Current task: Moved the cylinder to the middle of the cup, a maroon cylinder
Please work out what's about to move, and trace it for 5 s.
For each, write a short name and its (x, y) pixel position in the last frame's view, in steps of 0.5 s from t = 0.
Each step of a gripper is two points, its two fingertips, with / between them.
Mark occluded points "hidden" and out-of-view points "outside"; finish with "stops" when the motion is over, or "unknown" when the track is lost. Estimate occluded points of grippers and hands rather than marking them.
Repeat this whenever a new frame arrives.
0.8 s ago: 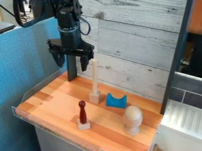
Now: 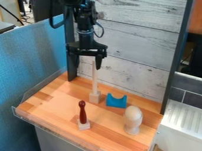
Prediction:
light wooden cylinder: (95, 77) (95, 77) (95, 77) (95, 77) (92, 74) (91, 75) (91, 85) (94, 99) (96, 108) (96, 114) (96, 114)
black robot gripper: (75, 67)/(98, 69) (85, 70)/(105, 72) (88, 67)/(108, 69) (90, 65)/(101, 66) (87, 62)/(96, 62) (85, 62)/(93, 62) (85, 70)/(93, 72) (89, 84)/(98, 86) (92, 95)/(101, 97) (94, 101)/(102, 104) (94, 100)/(102, 103)

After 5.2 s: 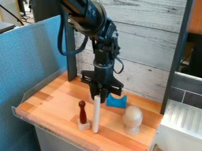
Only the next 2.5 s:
black robot gripper: (94, 100)/(102, 103) (93, 99)/(101, 102) (92, 99)/(101, 101) (93, 99)/(102, 101) (91, 99)/(104, 101) (88, 97)/(109, 101)

